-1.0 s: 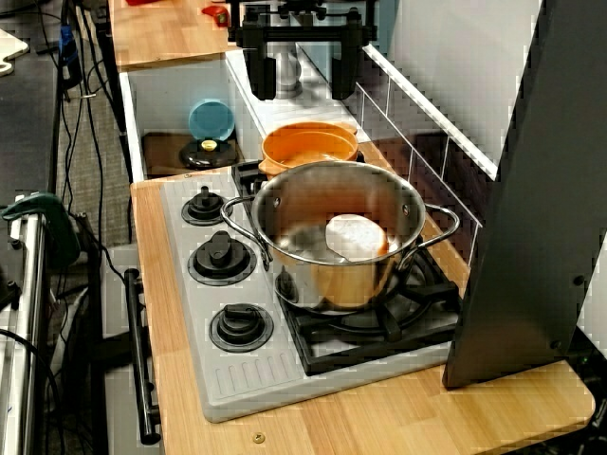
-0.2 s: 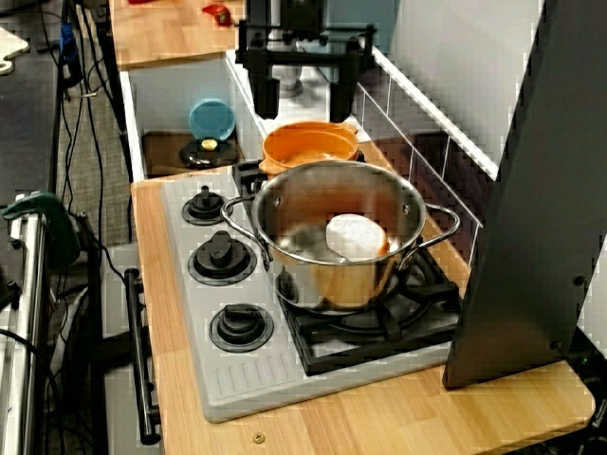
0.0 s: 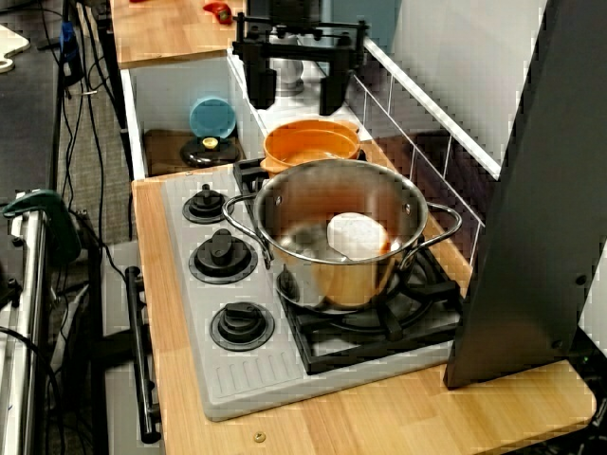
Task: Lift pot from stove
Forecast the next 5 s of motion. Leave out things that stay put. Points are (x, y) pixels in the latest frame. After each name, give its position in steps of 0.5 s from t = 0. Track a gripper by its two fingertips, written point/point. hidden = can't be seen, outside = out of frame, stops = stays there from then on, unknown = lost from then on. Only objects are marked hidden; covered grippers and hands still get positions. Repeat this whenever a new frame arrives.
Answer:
black robot gripper: (263, 109)/(327, 116) (247, 88)/(296, 99) (249, 86)/(297, 96) (239, 101)/(286, 109) (228, 116)/(274, 122) (223, 126)/(270, 129) (223, 125)/(271, 127) (230, 129)/(278, 132) (234, 139)/(282, 142) (238, 161)/(286, 161) (253, 172)/(290, 169)

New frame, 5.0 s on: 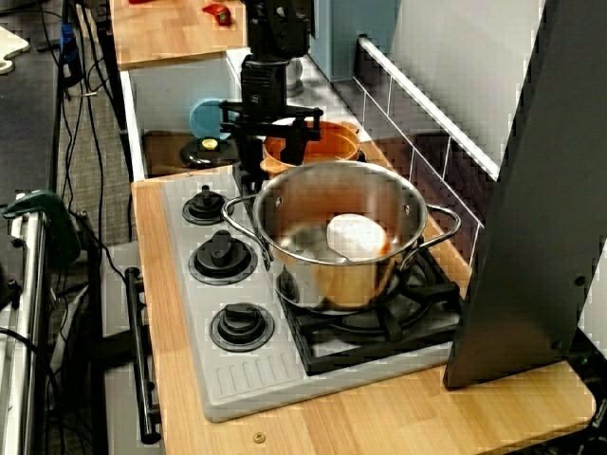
orange pot: (310, 155) (317, 154) (315, 157) (317, 143) (318, 129) (318, 119) (327, 106) (333, 91) (335, 84) (337, 78) (339, 74)
black robot gripper: (253, 172)/(290, 169) (266, 169)/(283, 166) (264, 170)/(282, 166) (264, 157)/(281, 153) (265, 146)/(282, 142) (264, 137)/(281, 133) (270, 125)/(288, 121) (275, 112)/(293, 108) (277, 105)/(295, 102) (278, 99)/(296, 96) (279, 96)/(297, 92)

